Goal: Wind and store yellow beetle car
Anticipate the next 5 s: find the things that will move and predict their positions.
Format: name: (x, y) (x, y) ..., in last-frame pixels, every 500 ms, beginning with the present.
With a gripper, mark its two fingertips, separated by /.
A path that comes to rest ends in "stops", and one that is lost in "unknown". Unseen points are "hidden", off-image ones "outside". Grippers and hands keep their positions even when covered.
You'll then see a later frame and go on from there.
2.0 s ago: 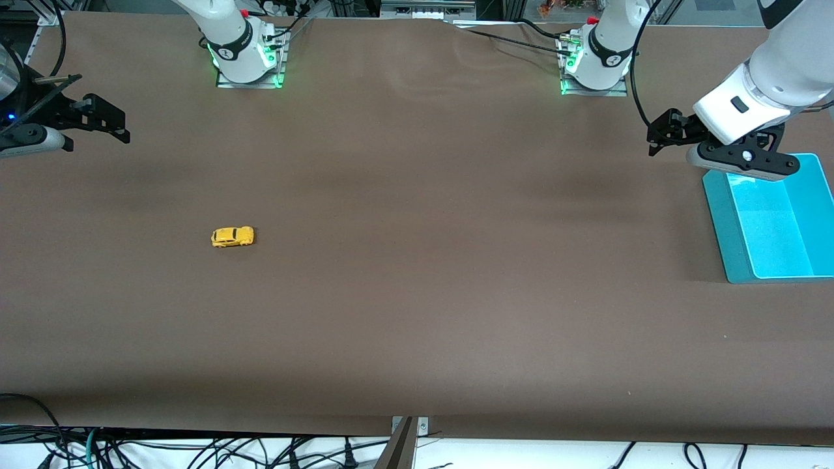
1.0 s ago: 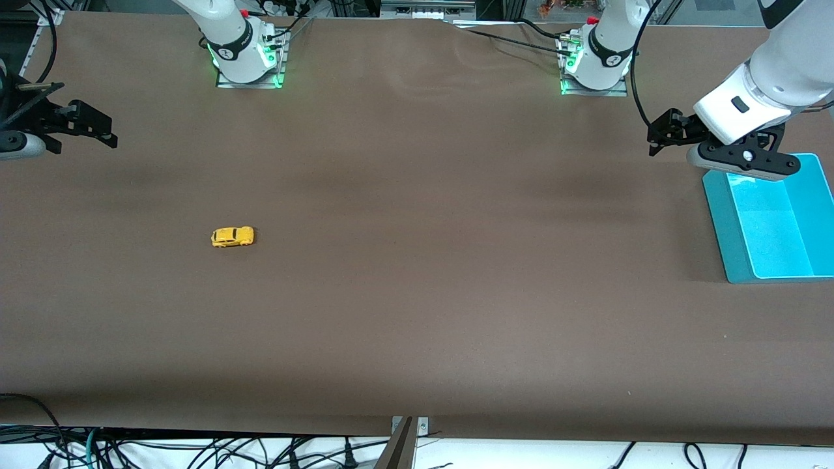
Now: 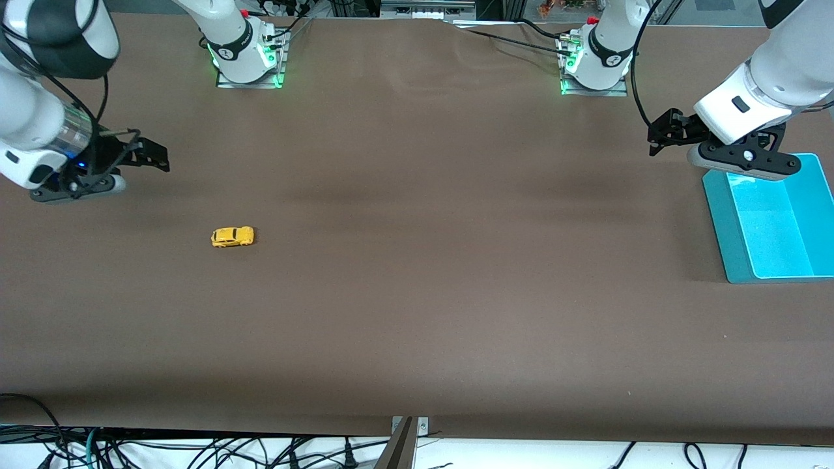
yellow toy beetle car: (233, 237) (233, 237) (233, 237) (233, 237) (233, 237) (236, 234) (265, 232) (260, 233) (234, 234) (200, 234) (188, 233)
robot's right gripper: (120, 175)/(165, 168) (168, 208)/(207, 197) (196, 228)/(220, 201) (219, 244)/(230, 212) (225, 246)/(233, 217) (229, 241)/(233, 226) (259, 238)/(261, 224) (256, 238)/(258, 225) (229, 241)/(232, 227) (192, 241)/(195, 228) (181, 240)/(184, 226)

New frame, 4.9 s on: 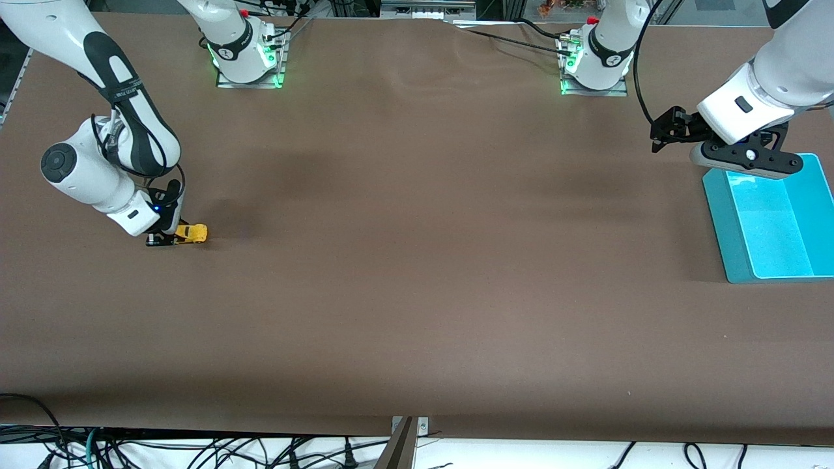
yellow toy beetle car: (186, 233) (203, 232) (292, 229) (466, 221) (593, 215) (665, 211) (683, 208) (683, 208) (682, 208) (679, 208) (695, 201)
robot's left gripper: (656, 147)/(707, 157) (652, 140)/(703, 152) (654, 136)/(702, 152) (649, 147)/(686, 176) (643, 161)/(664, 197) (667, 176)/(676, 214) (690, 188)/(690, 225) (690, 193)/(689, 225) (680, 192)/(680, 224) (683, 201)/(682, 218) (690, 193)/(687, 212)
robot's right gripper: (180, 240)/(184, 226) (189, 240)/(192, 219) (175, 254)/(177, 219) (153, 255)/(157, 217) (132, 245)/(153, 206) (111, 227)/(148, 195) (99, 198)/(144, 181) (90, 167)/(139, 159) (83, 166)/(133, 159) (72, 166)/(125, 160) (75, 165)/(126, 159)

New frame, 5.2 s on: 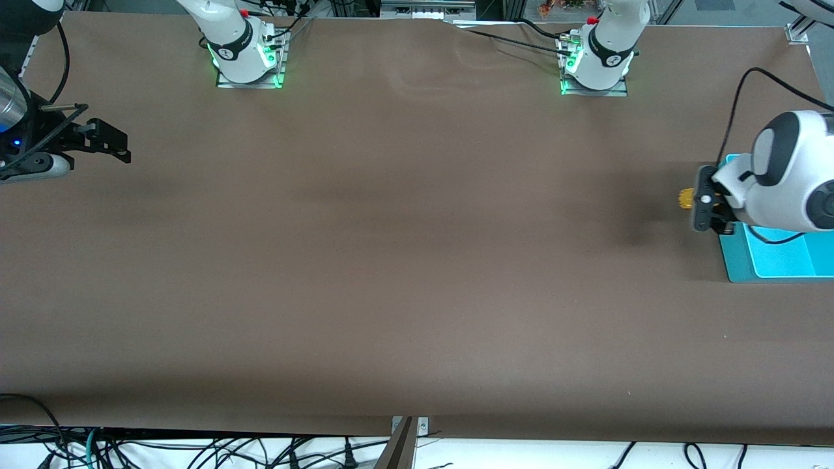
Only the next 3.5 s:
yellow toy beetle car: (701, 198) (754, 215) (758, 226) (758, 233) (758, 233) hidden hidden (758, 233)
robot's left gripper: (708, 189)/(706, 209) (764, 205)/(762, 224) (770, 215)/(769, 232) (774, 208)/(771, 243) (768, 189)/(768, 233) (708, 172)/(728, 215) (686, 169)/(727, 199) (688, 169)/(735, 178)

